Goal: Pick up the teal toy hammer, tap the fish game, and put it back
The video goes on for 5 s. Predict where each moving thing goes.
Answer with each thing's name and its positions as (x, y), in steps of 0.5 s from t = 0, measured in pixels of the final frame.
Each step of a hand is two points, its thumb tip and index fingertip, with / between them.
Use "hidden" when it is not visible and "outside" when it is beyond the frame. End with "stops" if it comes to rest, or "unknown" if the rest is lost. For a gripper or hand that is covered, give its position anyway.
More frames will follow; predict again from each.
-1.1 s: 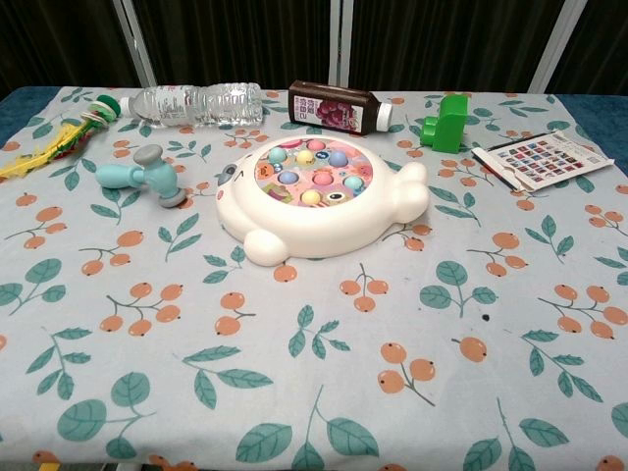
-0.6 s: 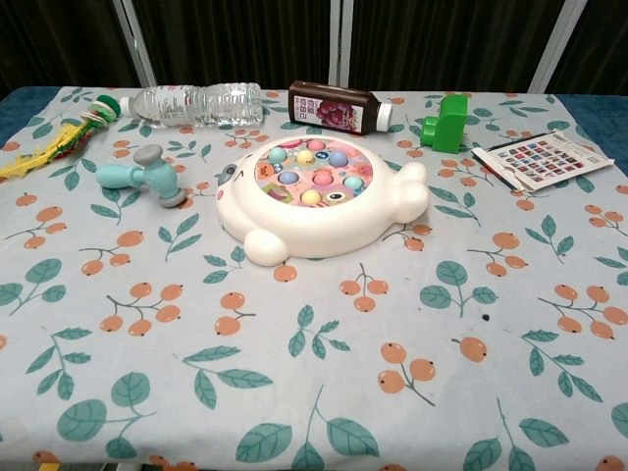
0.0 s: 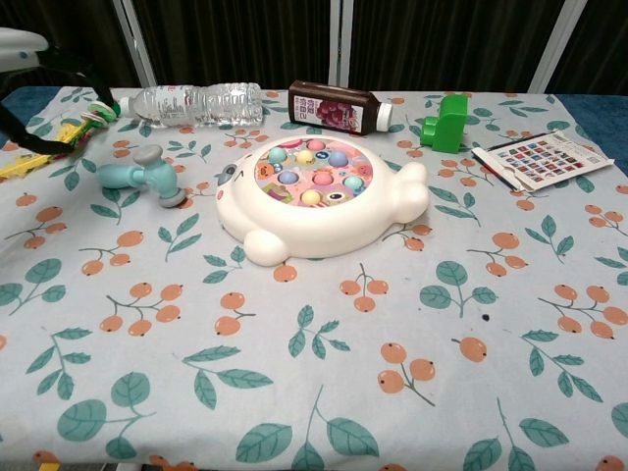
teal toy hammer: (146, 176) (146, 176) (146, 176) (146, 176) (148, 173) (142, 168) (145, 117) (184, 115) (224, 94) (252, 100) (261, 115)
five-fingered robot hand: (73, 149)/(114, 106) (126, 179)/(153, 145) (143, 191)/(167, 161) (147, 189)/(168, 161) (148, 184)/(166, 159) (141, 179)/(155, 152) (147, 132)/(158, 98) (186, 127)/(193, 96) (227, 104)/(233, 76) (257, 110)/(266, 84) (266, 125)/(276, 101)

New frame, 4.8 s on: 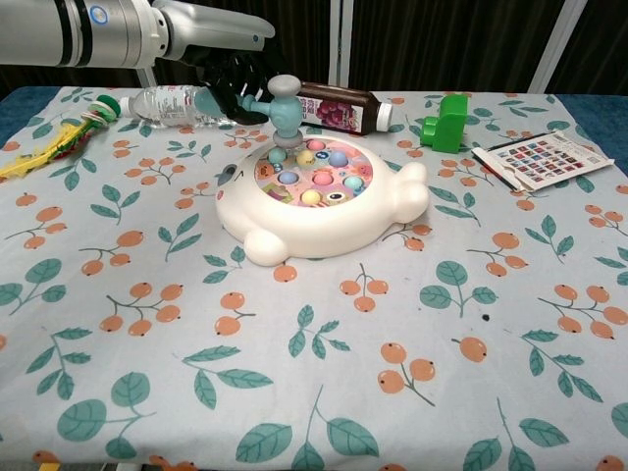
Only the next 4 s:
teal toy hammer: (263, 108) (258, 126) (256, 118) (242, 91) (159, 134) (147, 172) stops
five-fingered robot hand: (268, 119)/(277, 94) (264, 135)/(275, 112) (262, 128)/(271, 102) (248, 102)/(252, 77) (166, 145)/(177, 117) (151, 183)/(163, 155) (142, 187)/(162, 158) (123, 170)/(153, 123) (112, 160)/(147, 102)

